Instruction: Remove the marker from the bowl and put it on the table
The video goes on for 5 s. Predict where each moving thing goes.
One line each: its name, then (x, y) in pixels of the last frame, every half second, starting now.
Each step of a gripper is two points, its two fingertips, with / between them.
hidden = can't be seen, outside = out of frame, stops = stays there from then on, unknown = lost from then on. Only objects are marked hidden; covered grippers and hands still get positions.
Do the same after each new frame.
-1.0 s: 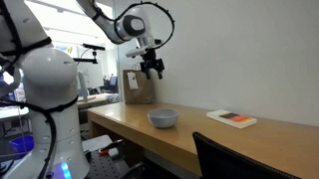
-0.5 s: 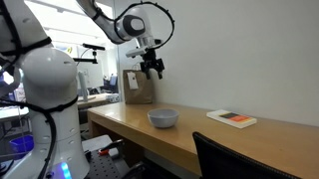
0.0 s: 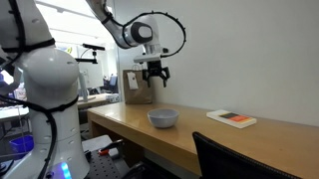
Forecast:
marker with green cap: hidden hidden hidden hidden hidden hidden (165, 113) (163, 102) (156, 97) (161, 99) hidden
gripper: (165, 86)/(150, 87) (168, 103)/(153, 103) (169, 111)/(155, 112) (169, 112)/(159, 114) (167, 117)/(157, 120) (166, 122)/(161, 123) (166, 118)/(164, 119) (166, 102)/(164, 103) (157, 100)/(155, 100) (163, 100)/(160, 102) (166, 97)/(159, 100)

